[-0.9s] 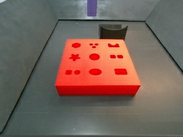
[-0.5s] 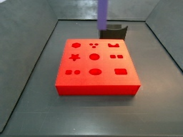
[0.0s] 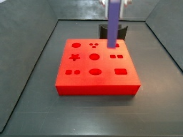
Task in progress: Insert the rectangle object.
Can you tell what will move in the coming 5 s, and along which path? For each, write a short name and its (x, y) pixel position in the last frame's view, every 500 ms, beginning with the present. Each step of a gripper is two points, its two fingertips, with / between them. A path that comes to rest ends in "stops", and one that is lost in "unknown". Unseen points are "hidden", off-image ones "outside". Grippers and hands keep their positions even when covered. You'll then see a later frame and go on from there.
purple rectangular block: (113, 24) (114, 38) (112, 42) (111, 45) (113, 48) (115, 51) (123, 50) (127, 51) (128, 51) (130, 52) (128, 53)
gripper: (122, 17)/(105, 17) (122, 34)/(107, 31) (118, 39)/(106, 34) (113, 45)/(106, 38) (110, 49)/(105, 41) (116, 50)/(112, 42) (125, 48)/(122, 41) (127, 53)/(126, 44) (129, 51)/(128, 42) (131, 52)/(128, 43) (130, 53)/(127, 44)

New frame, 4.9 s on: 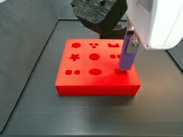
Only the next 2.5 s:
purple rectangular block: (128, 53) (126, 55) (124, 58) (123, 60) (123, 65) (123, 70)
gripper: (130, 53)/(127, 44) (127, 56)/(124, 47) (126, 58)/(123, 49) (125, 61)/(122, 52) (123, 68)/(121, 59) (123, 71)/(121, 63)

